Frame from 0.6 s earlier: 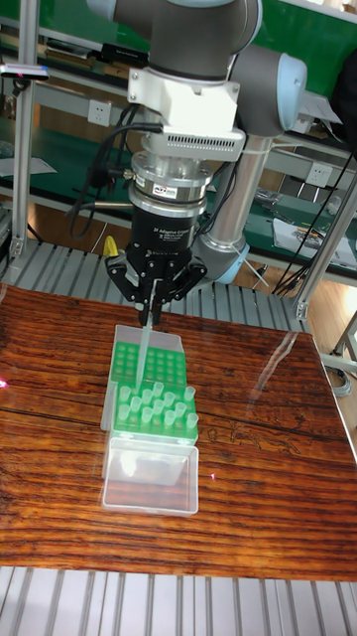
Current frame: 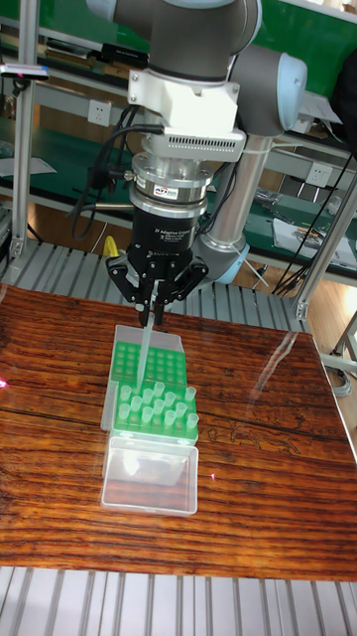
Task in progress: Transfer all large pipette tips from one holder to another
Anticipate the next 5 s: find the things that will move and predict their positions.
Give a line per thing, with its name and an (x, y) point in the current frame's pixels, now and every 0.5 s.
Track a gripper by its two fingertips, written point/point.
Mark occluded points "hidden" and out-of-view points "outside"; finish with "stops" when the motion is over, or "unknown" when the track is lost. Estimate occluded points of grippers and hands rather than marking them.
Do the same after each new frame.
large translucent pipette tip: (144, 352) (144, 352) (144, 355) (140, 373) (137, 390) (134, 405) stops
black two-finger gripper: (143, 326)/(158, 325) (143, 326)/(159, 325) (143, 327)/(160, 325) (144, 327)/(161, 325) (144, 327)/(162, 325) (148, 325)/(165, 323) (166, 314)/(171, 314) (175, 324)/(180, 324) (173, 333)/(179, 333) (159, 346)/(165, 346) (146, 359)/(152, 359)

